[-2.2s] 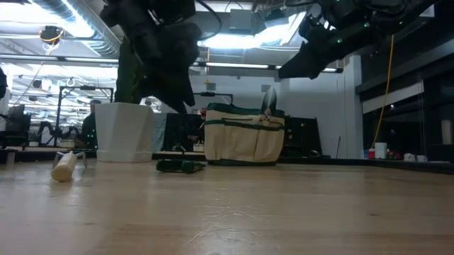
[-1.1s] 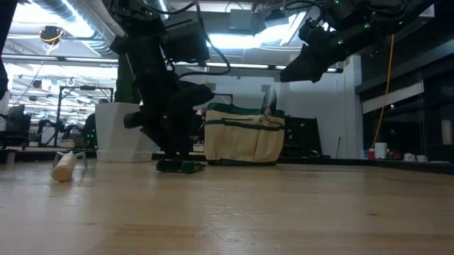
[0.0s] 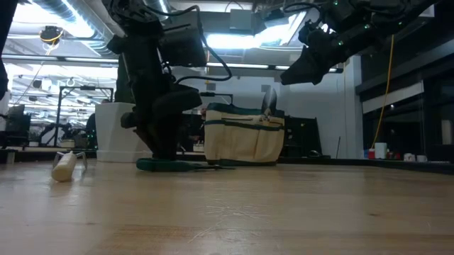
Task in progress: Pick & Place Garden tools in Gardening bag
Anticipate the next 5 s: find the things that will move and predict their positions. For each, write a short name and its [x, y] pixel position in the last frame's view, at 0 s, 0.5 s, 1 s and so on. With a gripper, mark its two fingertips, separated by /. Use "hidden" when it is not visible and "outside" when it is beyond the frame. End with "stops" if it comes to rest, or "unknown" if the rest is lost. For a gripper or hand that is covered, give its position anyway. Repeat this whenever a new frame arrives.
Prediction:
green-handled pruning shears: [180, 166] [180, 166] [185, 163] [194, 159] [207, 143] [220, 89] [238, 44] [241, 34] [238, 38] [240, 42] [242, 44]
robot's left gripper: [165, 163]/[171, 163] [157, 169]/[161, 170] [164, 169]/[165, 169] [180, 164]/[181, 164] [192, 153]/[192, 153] [209, 92]/[209, 92] [229, 55]/[230, 54] [235, 43]/[236, 42] [225, 51]/[226, 51] [226, 54]/[227, 54] [228, 50]/[229, 51]
robot's right gripper: [281, 78]/[281, 84] [281, 79]/[282, 84] [281, 79]/[282, 85] [281, 79]/[282, 85] [282, 80]/[283, 85] [279, 75]/[280, 81] [272, 59]/[272, 64] [268, 49]/[268, 53] [269, 43]/[267, 49] [264, 20]/[263, 31] [260, 17]/[260, 28]

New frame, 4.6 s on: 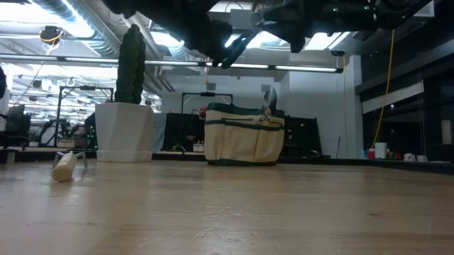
green-handled pruning shears: [241, 43] [242, 44] [243, 45] [244, 47] [245, 48] [246, 49] [246, 65] [247, 91] [249, 97] hidden hidden
robot's left gripper: [227, 53]/[228, 54] [228, 50]/[229, 51] [228, 50]/[229, 51] [227, 50]/[229, 52] [220, 39]/[229, 42] [216, 59]/[222, 54] [213, 65]/[219, 59] stops
robot's right gripper: [263, 17]/[262, 29] [260, 16]/[260, 27] [260, 20]/[260, 24] [261, 26]/[261, 27] [260, 26]/[260, 27] [261, 13]/[261, 14] [253, 46]/[253, 46] [252, 70]/[252, 70] [251, 74]/[251, 74] [253, 78]/[253, 78] [255, 79]/[257, 80]

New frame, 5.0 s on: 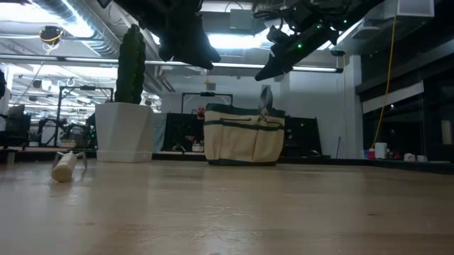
beige and green gardening bag: [244, 135] [265, 142] [269, 145] [270, 146] [270, 146] [269, 146] [267, 145] [266, 145] [267, 145] [268, 144] [270, 142]
wooden-handled trowel: [264, 118] [275, 157] [278, 161] [278, 162] [278, 162] [271, 162] [262, 161] [258, 161] stops
robot's left gripper: [212, 67]/[219, 61] [213, 67]/[219, 61] [213, 67]/[219, 61] [220, 77]/[223, 76] [221, 116]/[222, 124] [231, 133]/[232, 151] [223, 120]/[227, 137] [238, 130]/[238, 143] [243, 132]/[242, 145] [252, 119]/[252, 127] [259, 122]/[259, 122]
robot's right gripper: [255, 79]/[257, 80] [253, 76]/[255, 77] [256, 77]/[257, 79] [273, 73]/[272, 77] [293, 67]/[293, 72] stops

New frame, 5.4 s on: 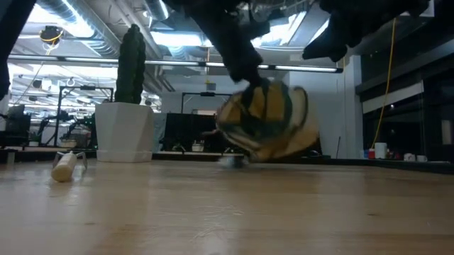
beige and green gardening bag: [267, 120] [240, 112] [237, 120] [237, 120] [238, 120] [235, 123] [233, 124] [232, 115] [231, 105] [231, 94] [240, 95]
wooden-handled trowel: [240, 157] [212, 157] [187, 165] [186, 166] [188, 166] stops
robot's left gripper: [259, 84]/[259, 84] [231, 77]/[231, 77] [228, 92]/[228, 92] [231, 90]/[232, 90] [232, 90]/[232, 90] [225, 95]/[225, 95] [226, 93]/[226, 93] [229, 87]/[229, 87] [226, 64]/[226, 63] stops
robot's right gripper: [304, 54]/[302, 58] [315, 48]/[312, 53] [297, 66]/[294, 71] [284, 82]/[269, 76] [263, 90]/[252, 81] [272, 108]/[257, 101] [276, 100]/[260, 93] [283, 102]/[265, 95] [287, 98]/[270, 92] [270, 91]/[268, 90] [279, 61]/[279, 60]

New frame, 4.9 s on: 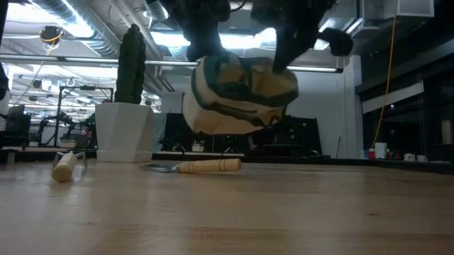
beige and green gardening bag: [239, 94] [242, 95] [241, 95] [239, 98] [240, 95] [242, 96] [282, 113] [297, 118] [287, 127] [279, 127] [285, 129]
robot's left gripper: [226, 61]/[226, 61] [228, 63]/[228, 63] [228, 67]/[228, 67] [227, 68]/[227, 68] [230, 65]/[230, 65] [232, 63]/[232, 62] [233, 55]/[233, 50] [236, 48]/[233, 47] [254, 62]/[251, 65] [260, 57]/[256, 62] [258, 59]/[253, 64]
robot's right gripper: [275, 75]/[275, 75] [291, 21]/[288, 23] [272, 54]/[273, 58] [258, 71]/[264, 70] [262, 77]/[268, 70] [265, 82]/[265, 82] [291, 80]/[291, 80] [297, 82]/[297, 82] [292, 101]/[292, 101] [288, 118]/[288, 118] [278, 116]/[280, 119]

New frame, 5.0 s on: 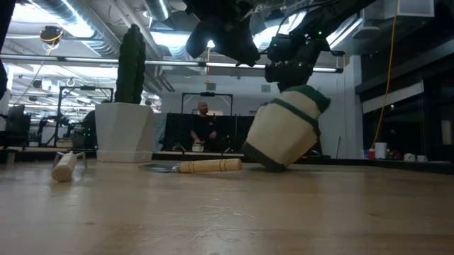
beige and green gardening bag: [285, 129] [282, 142] [281, 145] [281, 145] [281, 145] [281, 145] [281, 145] [281, 145] [279, 146] [276, 148] [273, 150]
robot's left gripper: [258, 59]/[253, 64] [270, 64]/[266, 69] [246, 83]/[243, 84] [250, 89]/[250, 89] [231, 99]/[232, 99] [201, 139]/[201, 139] [199, 146]/[203, 141] [209, 137]/[226, 117] [224, 149]/[241, 124] [230, 157]/[239, 145] [237, 141]/[237, 141]
robot's right gripper: [278, 116]/[280, 119] [278, 116]/[280, 119] [295, 99]/[296, 102] [313, 97]/[314, 102] [326, 120]/[326, 125] [347, 150]/[346, 150] [343, 143]/[344, 148] [327, 121]/[333, 139] [312, 139]/[321, 156] [308, 147]/[312, 157] [305, 149]/[305, 149]

